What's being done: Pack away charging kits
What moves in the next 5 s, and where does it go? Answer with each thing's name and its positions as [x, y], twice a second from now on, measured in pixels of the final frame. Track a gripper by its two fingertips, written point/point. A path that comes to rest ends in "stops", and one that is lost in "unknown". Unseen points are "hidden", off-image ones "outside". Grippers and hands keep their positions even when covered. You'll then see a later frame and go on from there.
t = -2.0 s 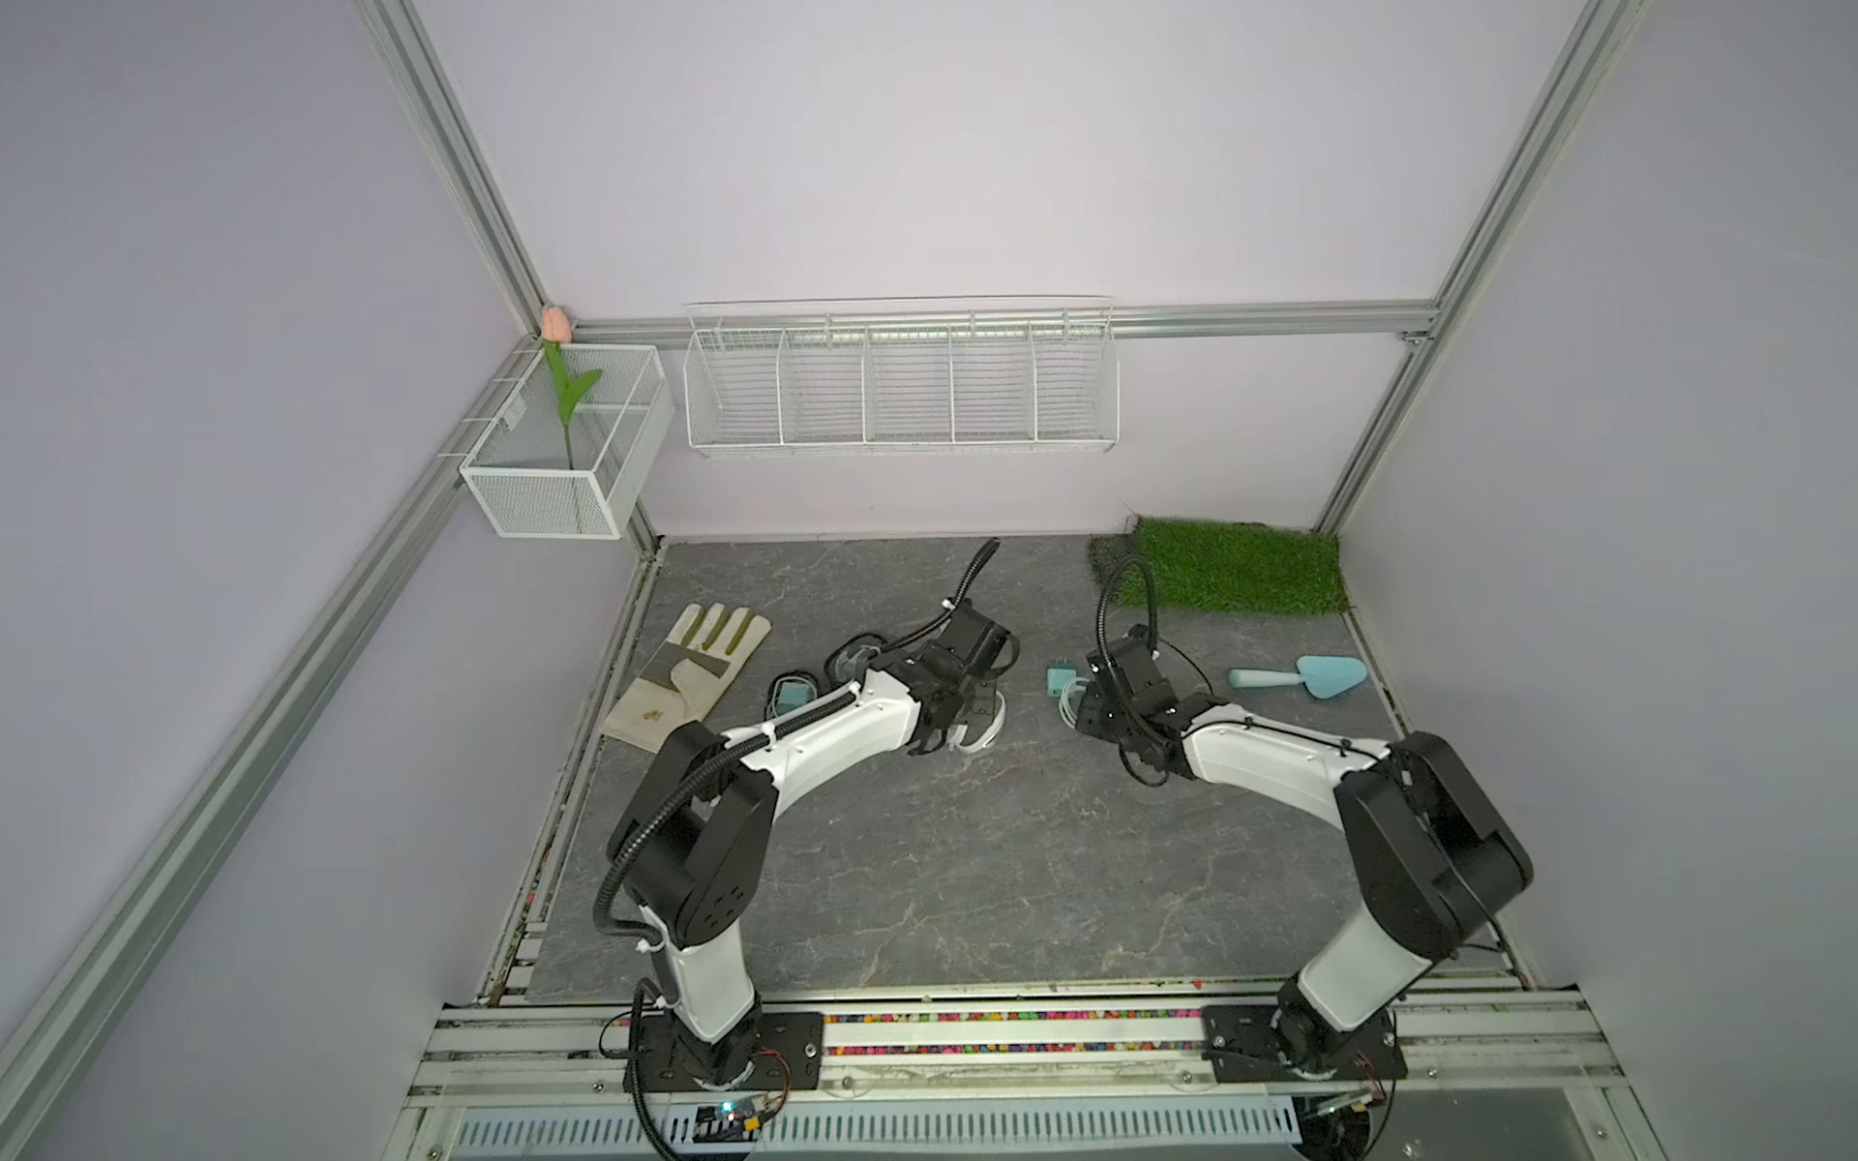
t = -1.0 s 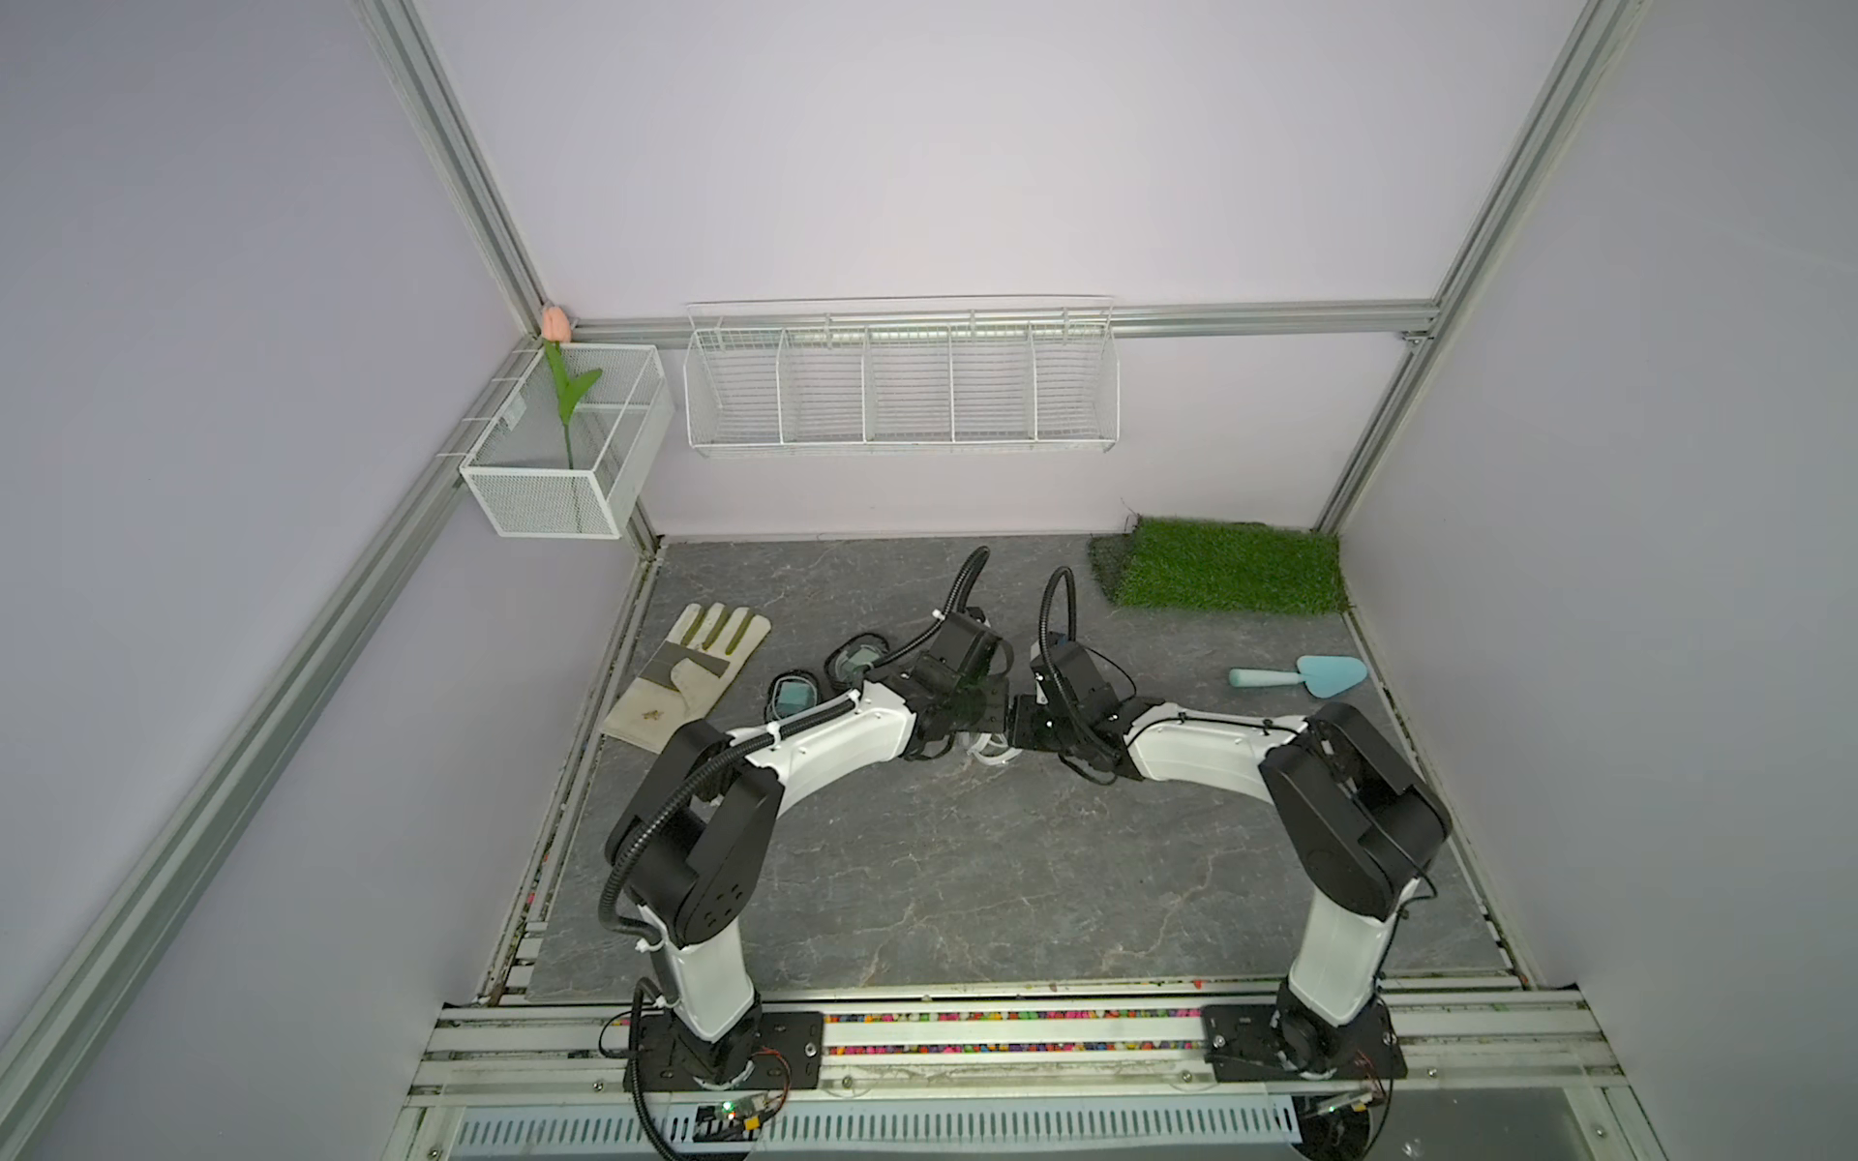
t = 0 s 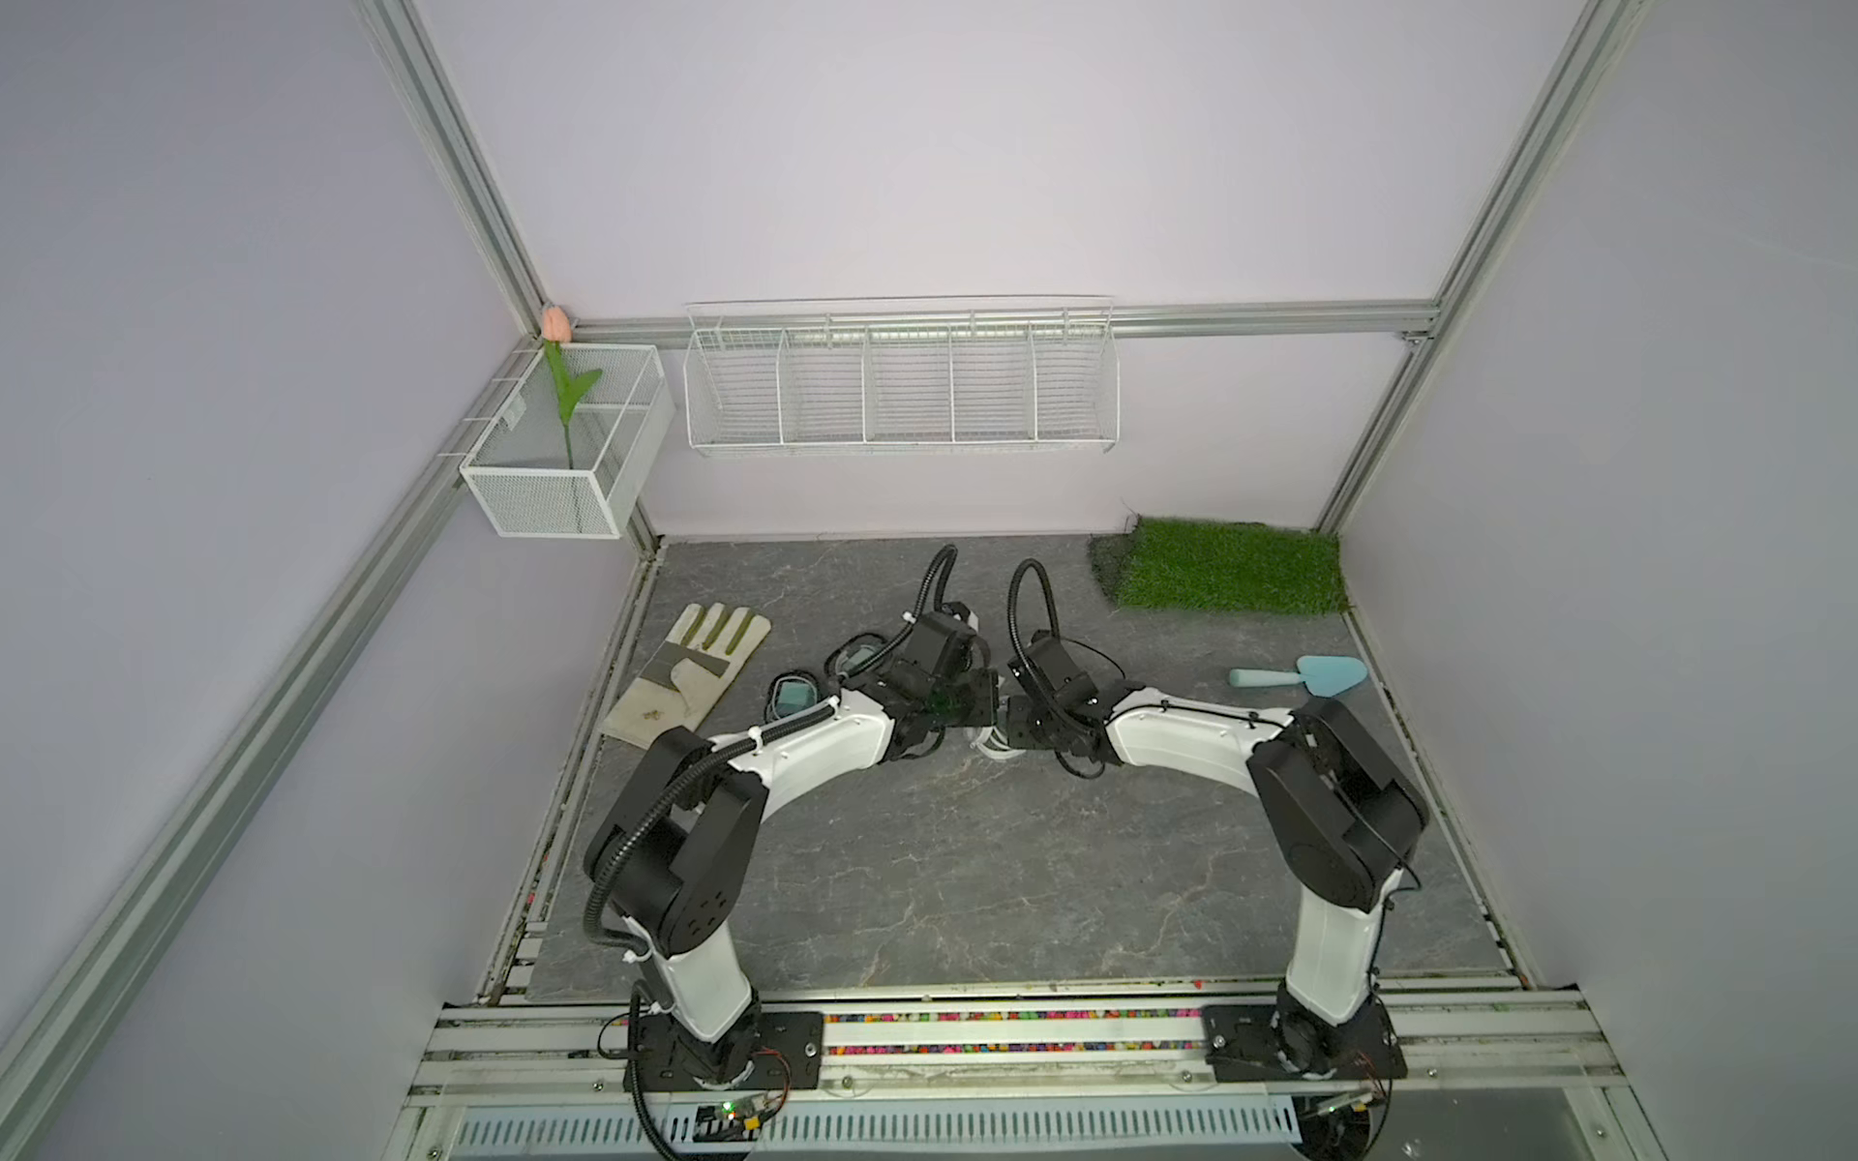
right gripper: [999, 717]/[999, 731] [1001, 717]/[1001, 731] [1022, 700]/[1022, 724] [1043, 680]/[1044, 706] [1037, 674]/[1040, 701] [1045, 691]/[1045, 711] [1009, 715]/[1009, 735] [995, 720]/[995, 740] [993, 720]/[993, 740] [1023, 704]/[1025, 729] [1025, 720]/[1028, 734]

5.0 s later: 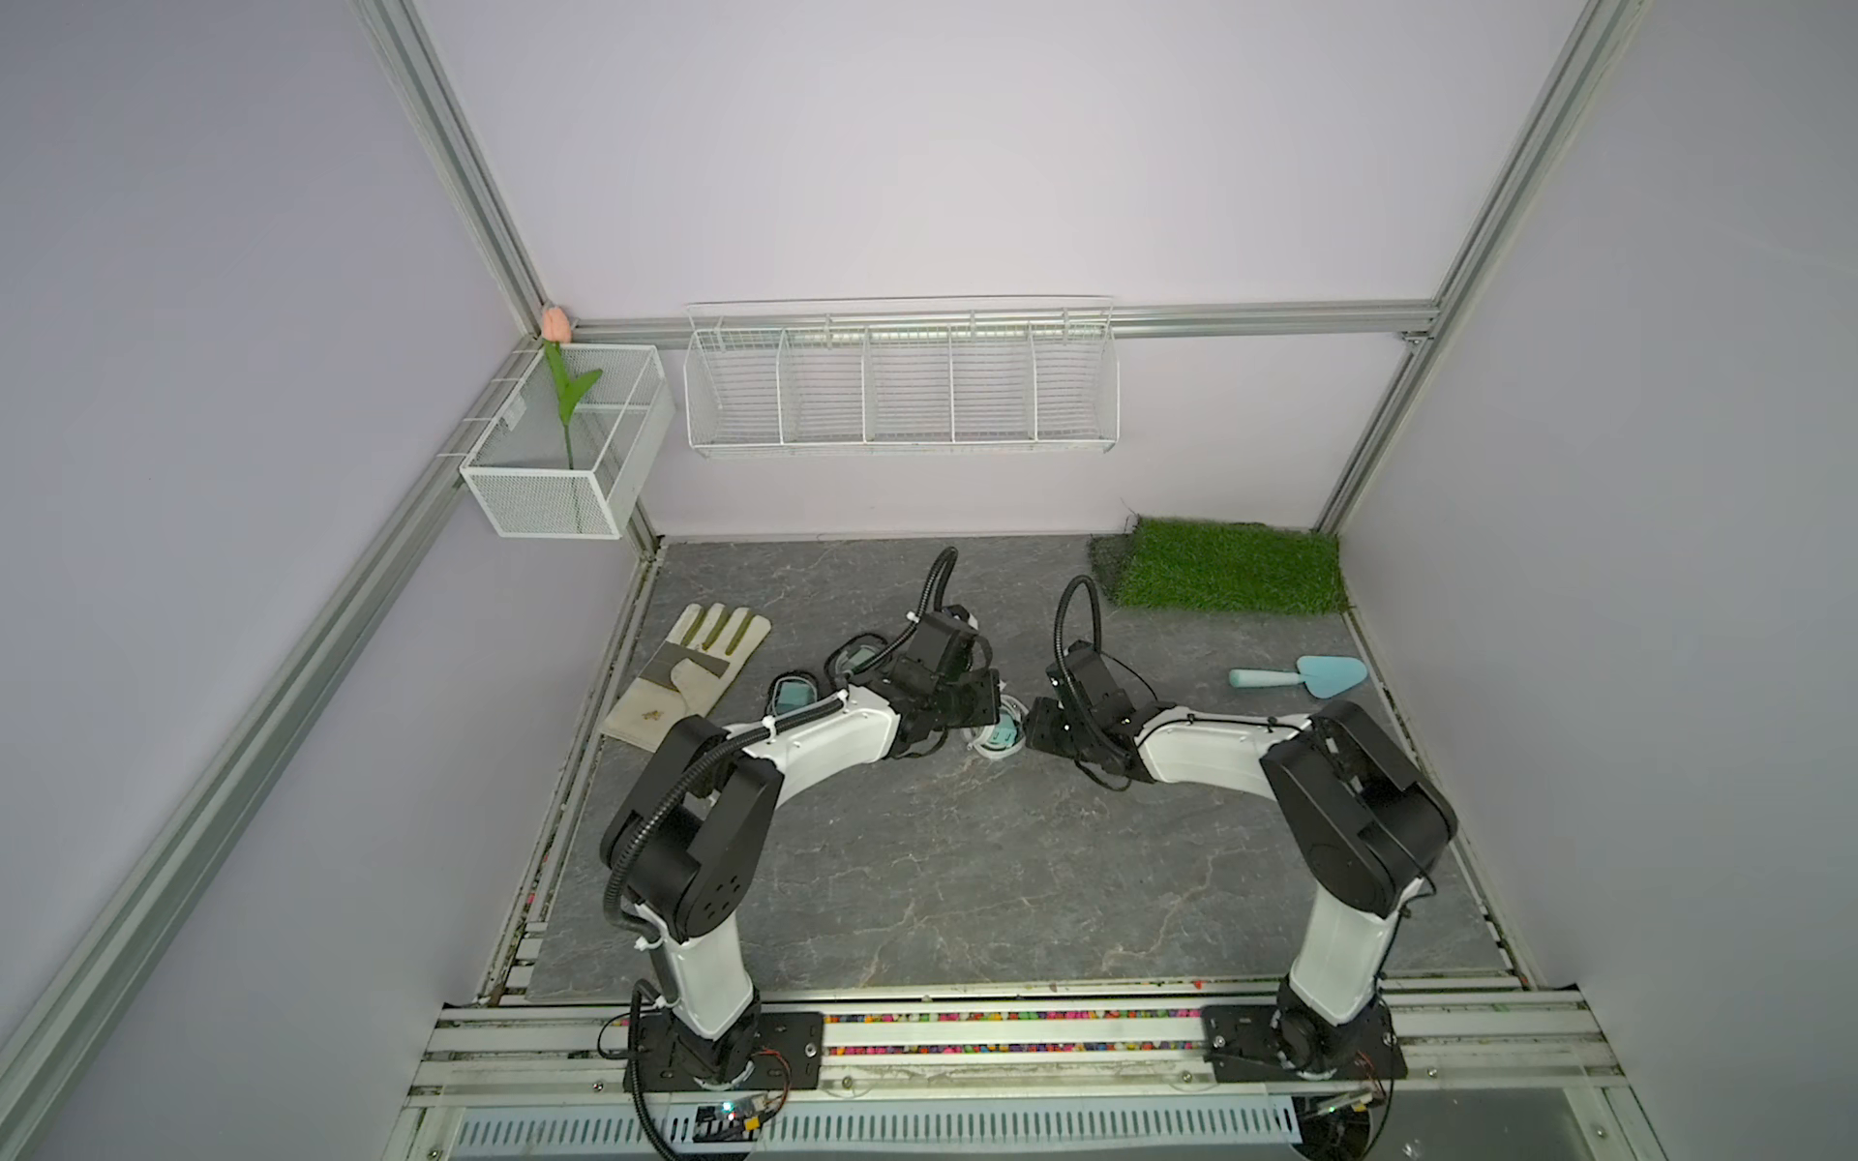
teal charger block: [999, 734] [1002, 737] [999, 737] [996, 729] [996, 731] [1001, 734] [999, 739] [994, 745] [996, 720] [1006, 695] [998, 679]
coiled white cable: [996, 729] [996, 731] [996, 731] [999, 726] [999, 726] [1001, 728] [997, 731] [986, 734] [988, 704] [991, 673] [984, 661]
clear round zip pouch: [996, 723] [996, 726] [996, 726] [999, 720] [999, 720] [1001, 722] [997, 725] [986, 731] [986, 702] [991, 673] [984, 661]
left gripper: [996, 711]/[993, 717] [1002, 714]/[999, 720] [1013, 708]/[1010, 726] [981, 673]/[981, 702] [981, 711]/[981, 729] [996, 706]/[991, 729] [1006, 708]/[1003, 731] [990, 721]/[989, 744] [984, 699]/[985, 720] [996, 685]/[1002, 697] [1007, 685]/[1013, 697]
right gripper: [1025, 720]/[1028, 734] [1019, 717]/[1022, 731] [1019, 711]/[1022, 726] [1031, 685]/[1034, 708] [1004, 702]/[1010, 717] [1007, 702]/[1010, 715] [1010, 707]/[1013, 717] [993, 708]/[996, 717] [996, 676]/[997, 686] [1006, 648]/[1003, 660] [1001, 632]/[998, 643]

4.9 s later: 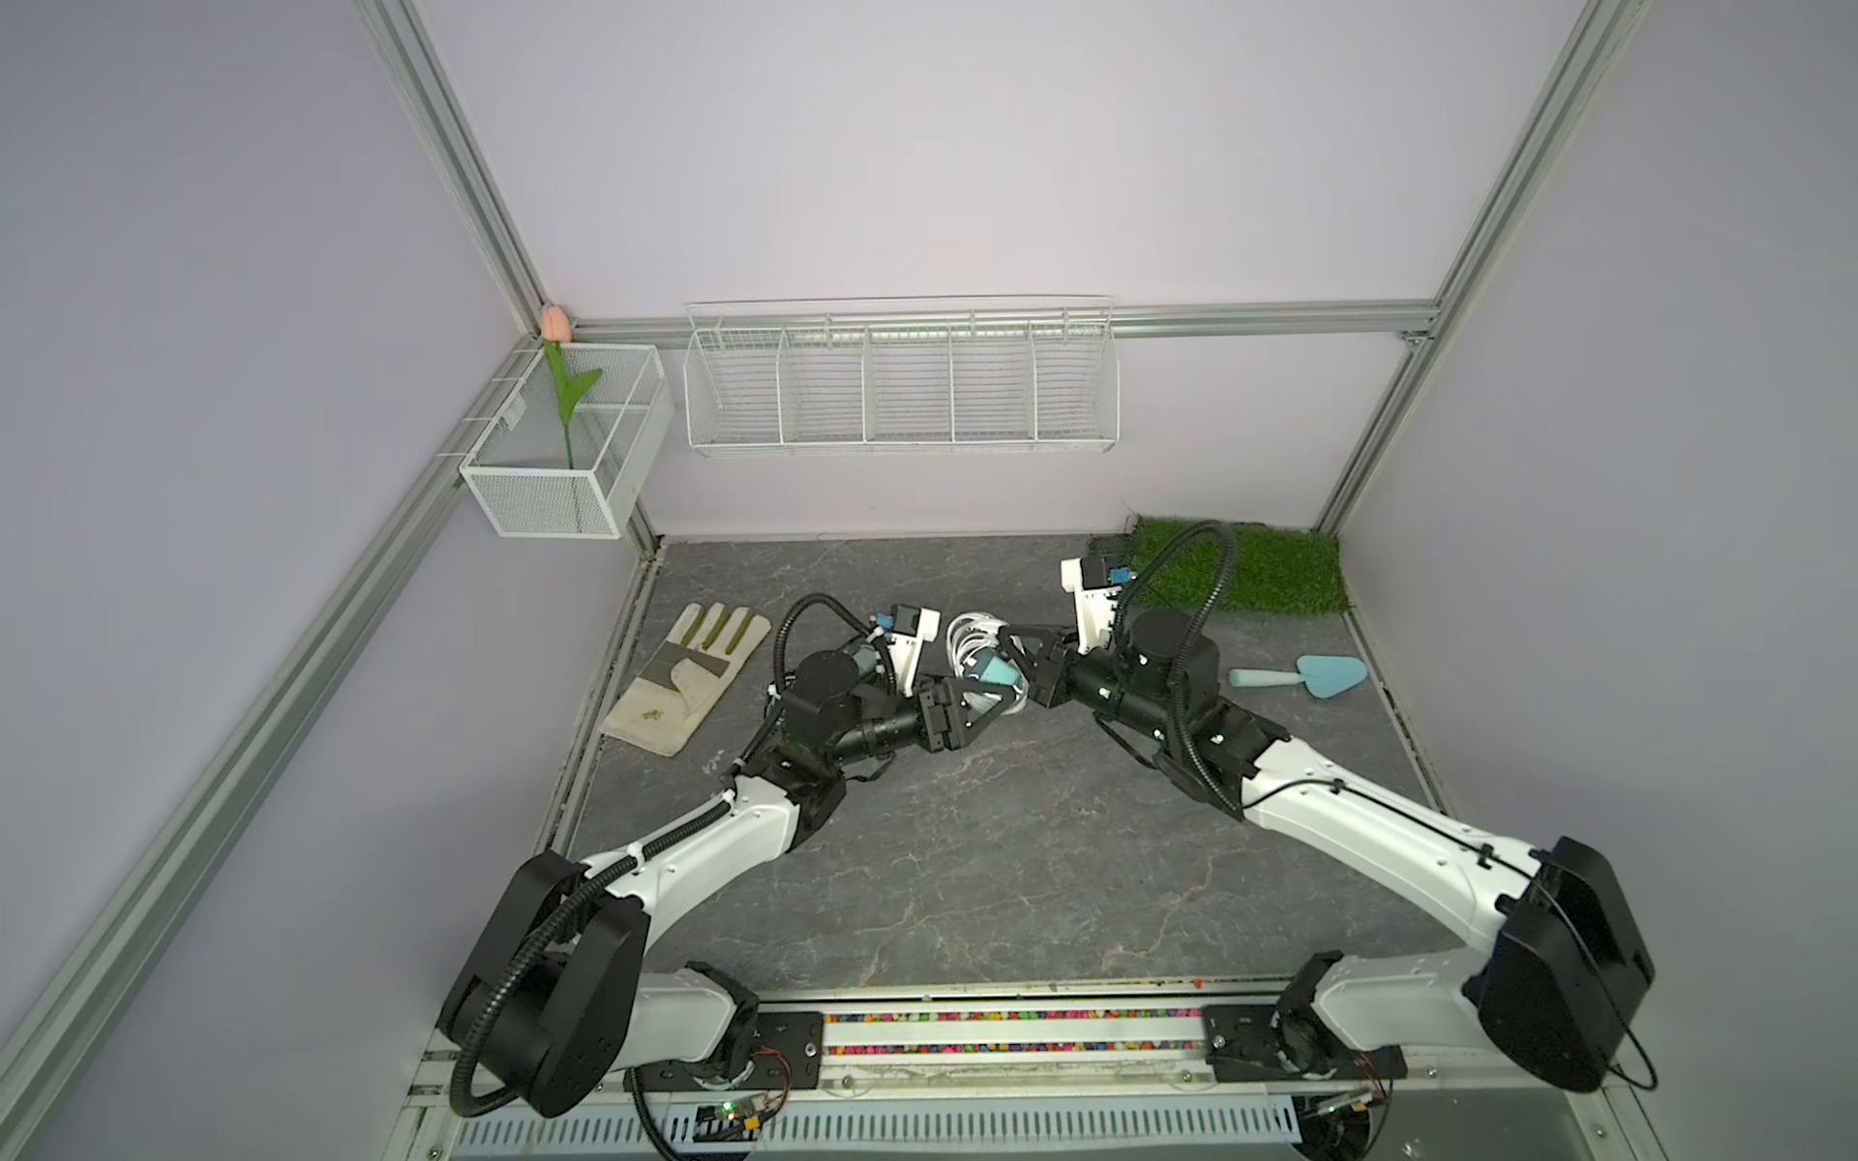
teal charger block: [999, 676] [995, 689] [994, 695] [993, 687] [980, 658] [954, 628] [951, 629] [952, 630] [950, 637] [946, 657] [963, 657]
coiled white cable: [984, 659] [982, 670] [980, 674] [977, 665] [964, 639] [933, 610] [929, 611] [931, 612] [928, 618] [931, 637] [947, 637]
clear round zip pouch: [984, 659] [982, 670] [980, 674] [977, 665] [964, 639] [933, 610] [929, 611] [931, 612] [928, 618] [931, 637] [947, 637]
left gripper: [1007, 685]/[1013, 697] [1007, 687]/[1013, 698] [1002, 683]/[1007, 694] [992, 672]/[997, 680] [978, 646]/[984, 655] [947, 614]/[955, 623] [944, 614]/[953, 623] [945, 614]/[954, 623] [942, 619]/[951, 628] [948, 640]/[954, 649] [962, 642]/[971, 651]
right gripper: [1002, 630]/[999, 641] [996, 639]/[993, 651] [992, 642]/[990, 654] [1018, 635]/[1004, 650] [1038, 660]/[1002, 687] [989, 686]/[955, 718] [970, 670]/[936, 690] [957, 665]/[931, 676] [964, 666]/[953, 672] [1021, 648]/[1015, 653] [1028, 658]/[1000, 675]

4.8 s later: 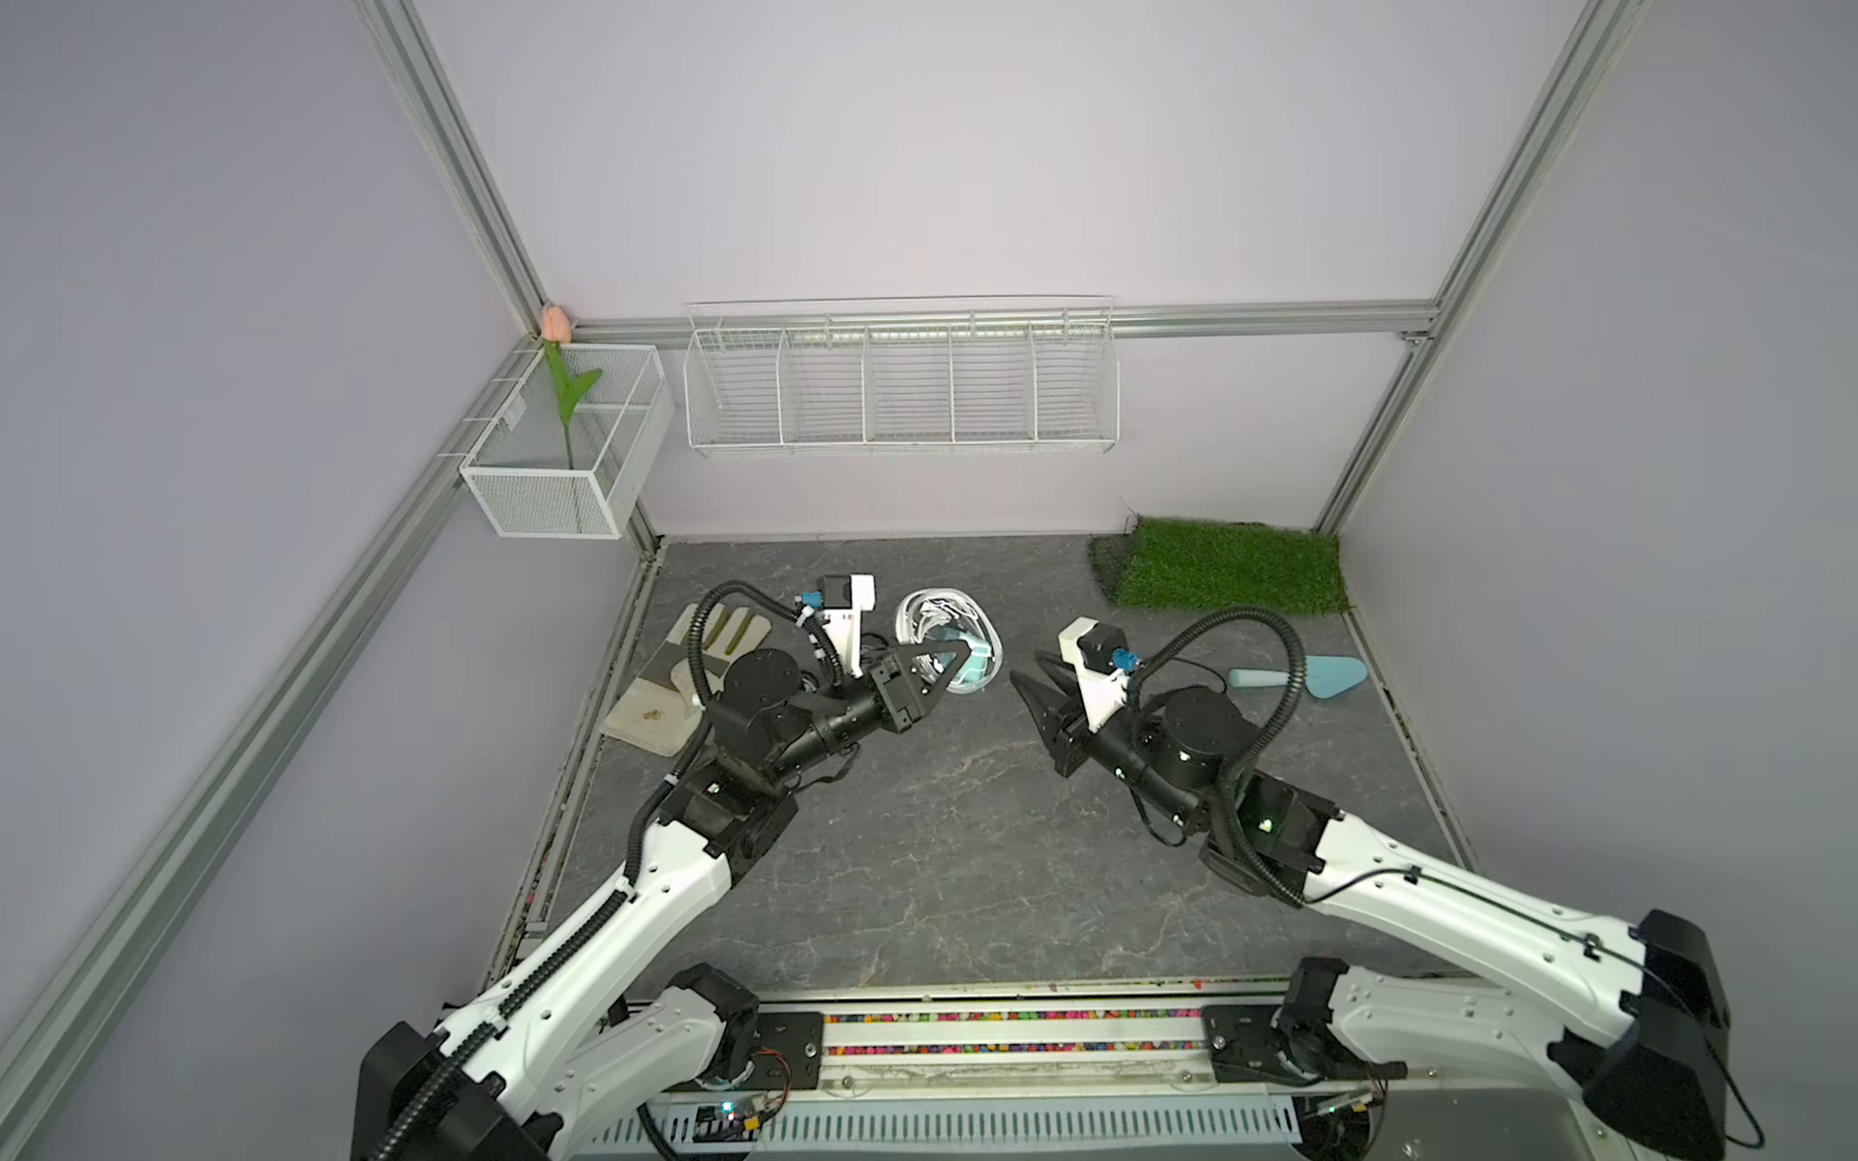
teal charger block: [961, 659] [966, 655] [971, 652] [972, 651] [976, 659] [997, 675] [1022, 681] [1040, 680] [1045, 679] [1042, 650] [1037, 611]
coiled white cable: [946, 639] [949, 635] [951, 631] [954, 630] [960, 636] [987, 653] [1018, 662] [1038, 664] [1045, 664] [1042, 633] [1039, 591]
clear round zip pouch: [946, 639] [949, 635] [951, 631] [954, 630] [960, 636] [987, 653] [1018, 662] [1038, 664] [1045, 664] [1042, 633] [1039, 591]
left gripper: [961, 644]/[970, 653] [965, 640]/[972, 648] [968, 635]/[974, 643] [970, 634]/[975, 643] [974, 643]/[980, 651] [1002, 665]/[1007, 673] [1032, 676]/[1038, 685] [1053, 679]/[1057, 687] [1061, 680]/[1065, 691] [1042, 666]/[1066, 694] [1007, 640]/[1060, 689]
right gripper: [1036, 656]/[1007, 673] [1016, 661]/[988, 677] [995, 666]/[969, 681] [990, 670]/[970, 682] [1002, 676]/[992, 684] [1038, 669]/[1031, 678] [1064, 645]/[1058, 652] [1070, 623]/[1064, 629] [1067, 616]/[1061, 622] [1072, 594]/[1067, 601] [1086, 570]/[1080, 579]

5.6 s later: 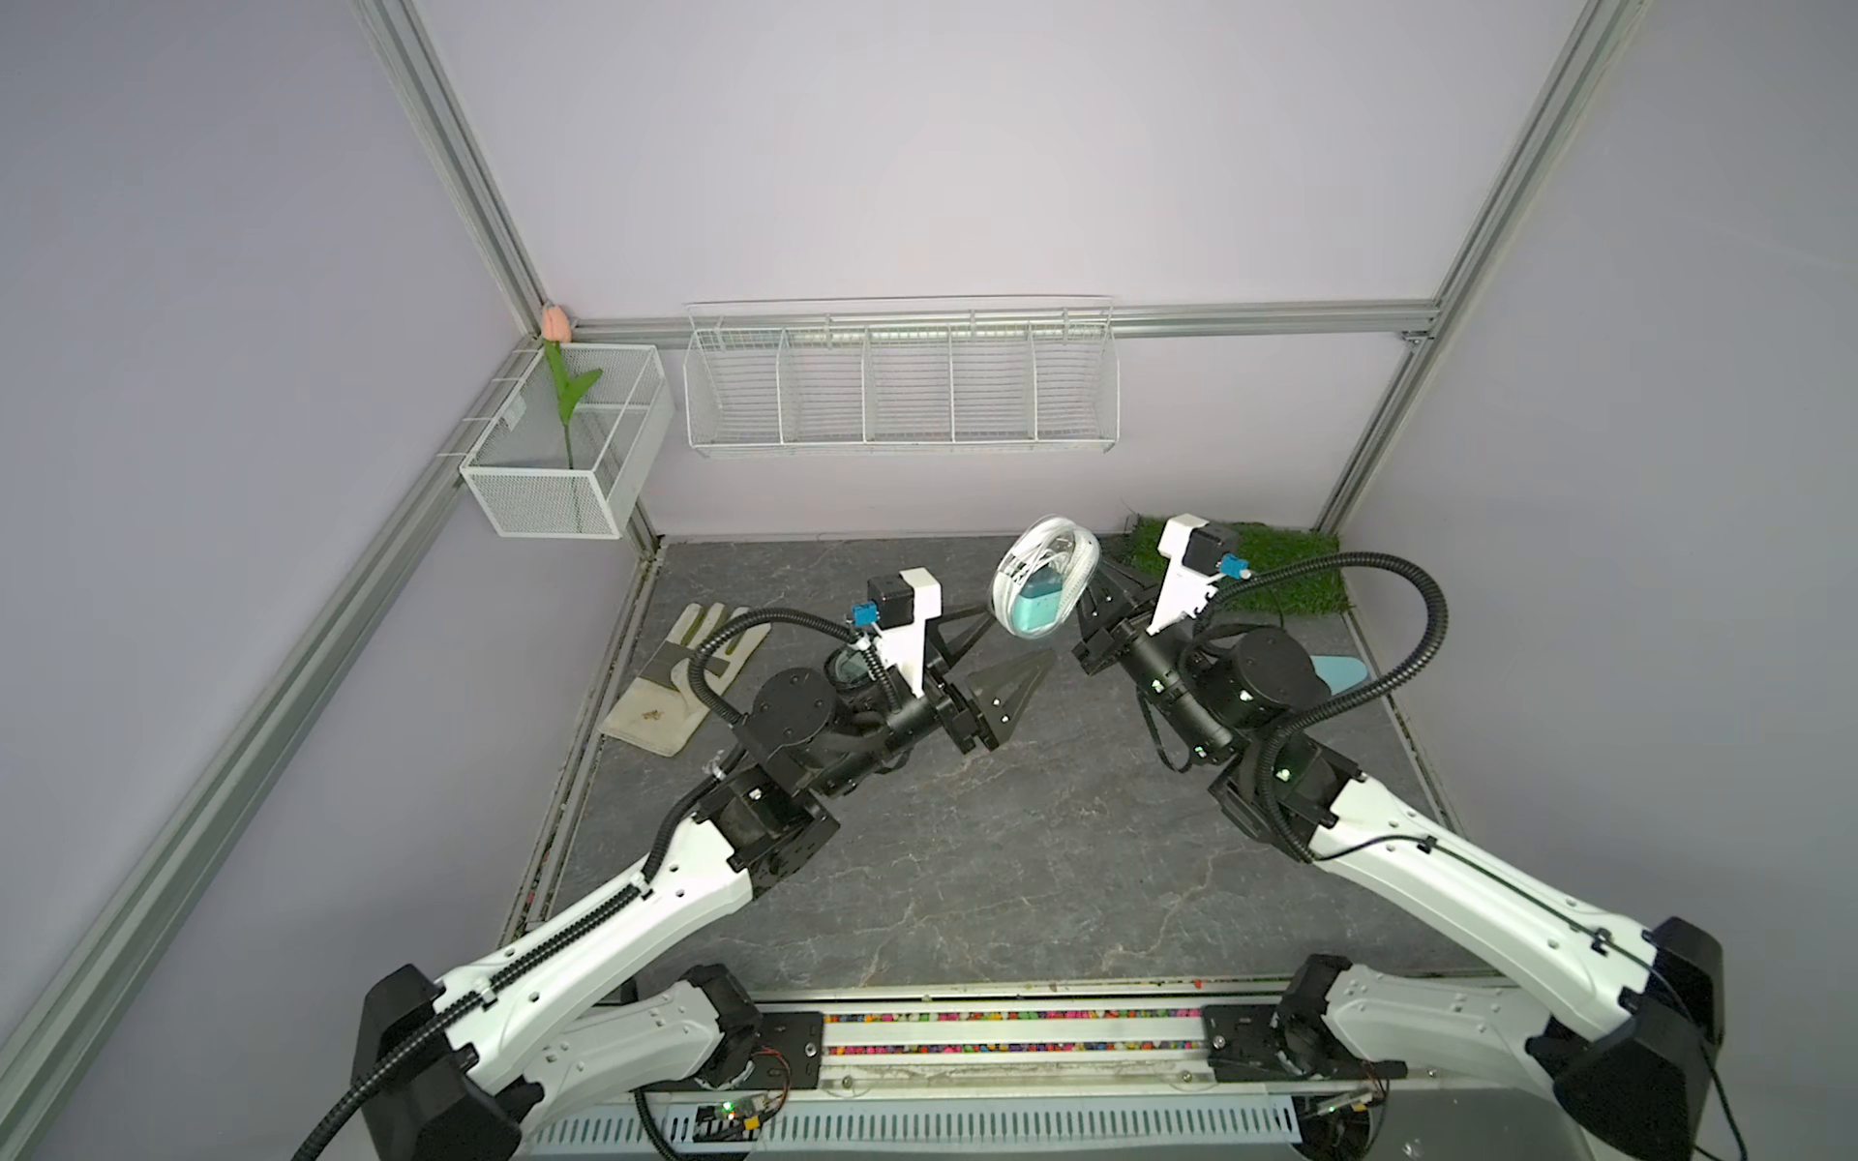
teal charger block: [1039, 598] [1032, 596] [1023, 599] [1014, 601] [998, 622] [999, 646] [1007, 655] [1012, 658] [1021, 646] [1020, 606] [992, 551]
coiled white cable: [1045, 578] [1038, 575] [1029, 577] [1021, 578] [1009, 602] [1010, 630] [1015, 641] [1014, 646] [1025, 628] [1027, 585] [1007, 542]
clear round zip pouch: [1045, 578] [1038, 575] [1029, 577] [1021, 578] [1009, 602] [1010, 630] [1015, 641] [1014, 646] [1025, 628] [1027, 585] [1007, 542]
left gripper: [996, 610]/[1054, 659] [998, 595]/[1056, 635] [1010, 594]/[1051, 614] [1025, 588]/[1043, 598] [1020, 608]/[1029, 616] [1022, 636]/[1029, 645] [1031, 646]/[1036, 655] [1035, 650]/[1041, 658] [1044, 636]/[1056, 650] [1025, 611]/[1063, 636] [985, 575]/[1039, 594]
right gripper: [1095, 566]/[1089, 575] [1087, 568]/[1081, 577] [1078, 567]/[1072, 576] [1076, 568]/[1070, 576] [1077, 588]/[1071, 597] [1068, 597]/[1063, 604] [1048, 597]/[1042, 603] [1024, 600]/[1018, 606] [1031, 575]/[1028, 583] [1055, 530]/[1051, 536] [1058, 496]/[1054, 502]

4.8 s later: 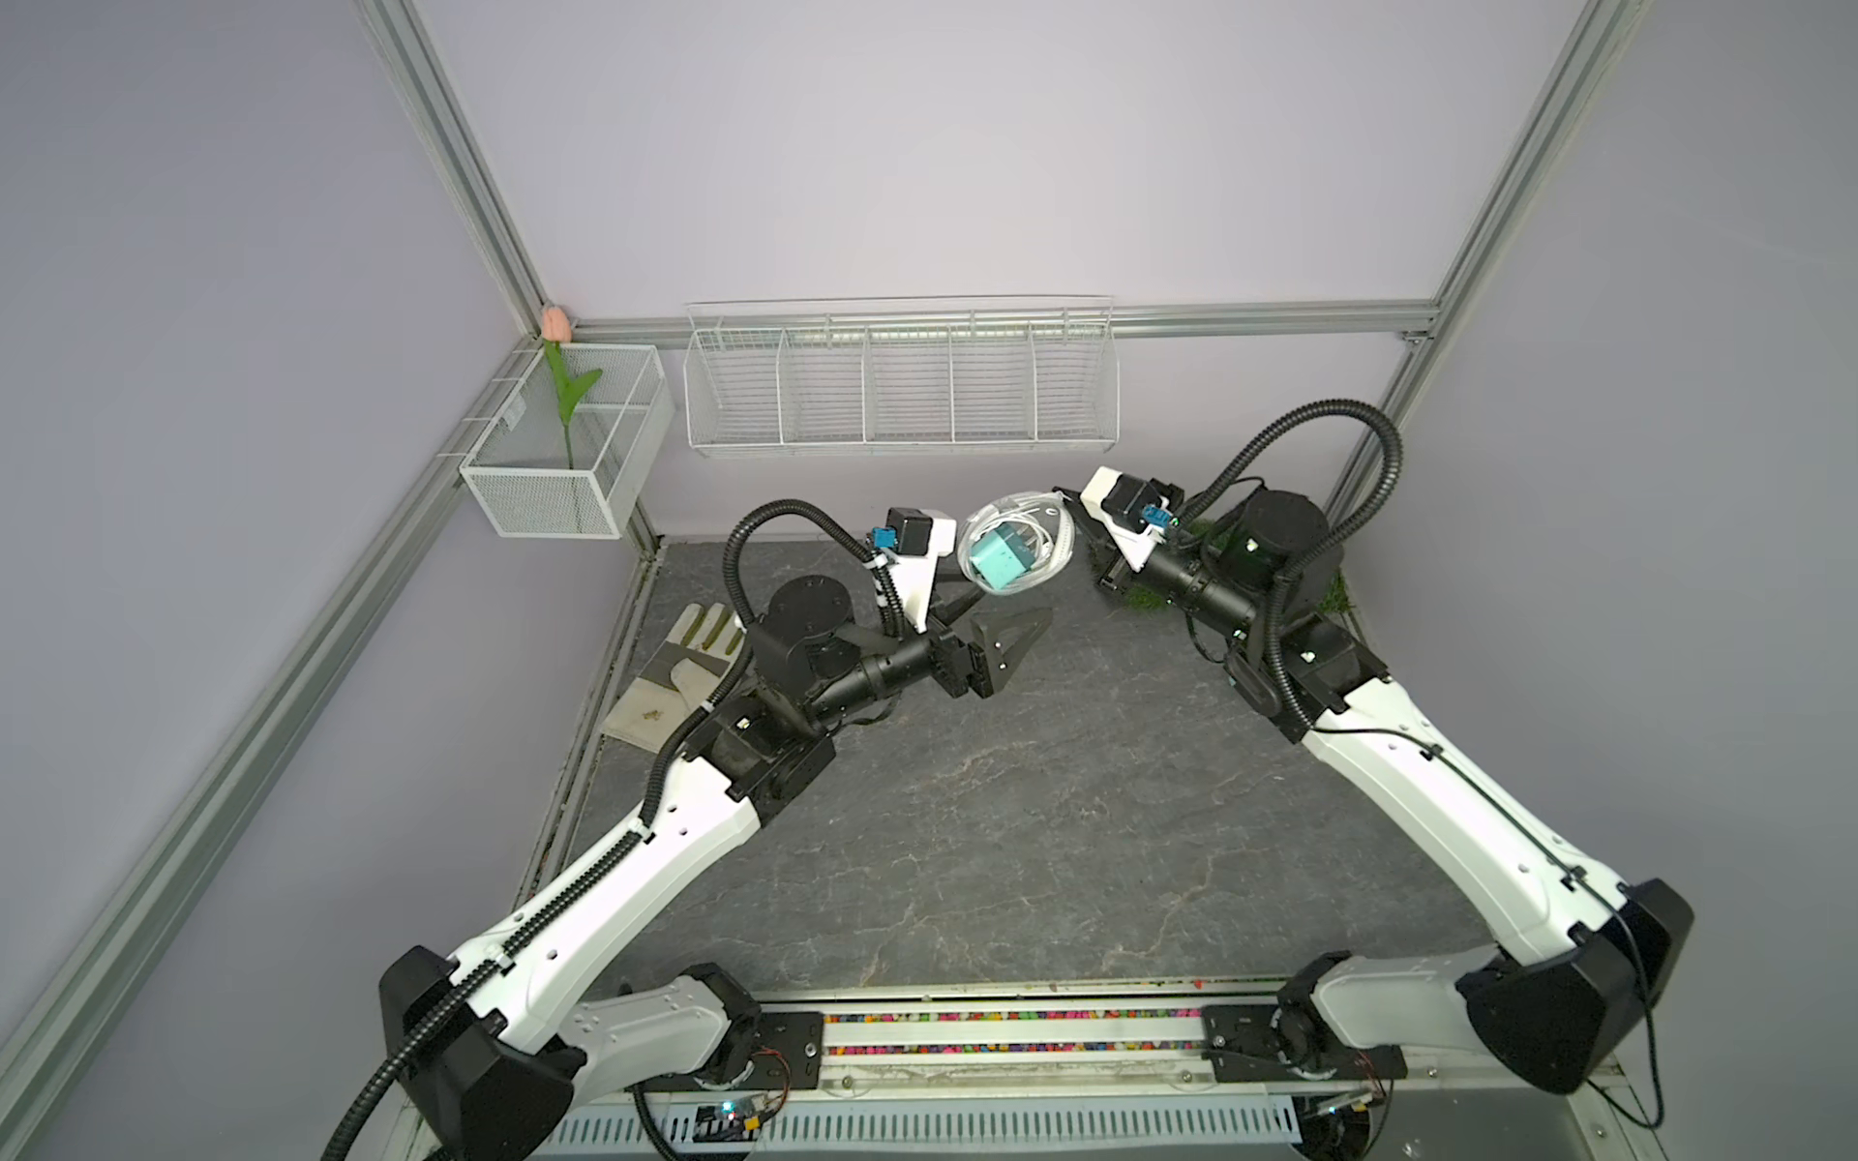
teal charger block: [999, 557] [981, 543] [981, 543] [990, 543] [997, 556] [1004, 569] [1013, 583] [981, 668] [984, 679] stops
coiled white cable: [1016, 543] [993, 540] [993, 540] [1002, 543] [1008, 556] [1014, 569] [1022, 586] [987, 665] [990, 676] stops
clear round zip pouch: [1016, 543] [993, 540] [993, 540] [1002, 543] [1008, 556] [1014, 569] [1022, 586] [987, 665] [990, 676] stops
left gripper: [987, 586]/[1051, 615] [981, 557]/[1022, 563] [1002, 540]/[1013, 549] [1010, 540]/[1019, 549] [1017, 554]/[1025, 563] [1025, 569]/[1031, 578] [1034, 586]/[1039, 595] [990, 665]/[996, 673] [993, 676]/[999, 688] [926, 701]/[956, 741] [859, 720]/[897, 778]
right gripper: [1065, 493]/[1060, 499] [1048, 499]/[1045, 505] [1051, 502]/[1045, 508] [1065, 522]/[1060, 528] [1059, 527]/[1055, 534] [1053, 532]/[1050, 540] [1057, 514]/[1057, 549] [1144, 566]/[1150, 618] [1196, 653]/[1184, 705] [1230, 683]/[1217, 729] [1219, 711]/[1213, 755]

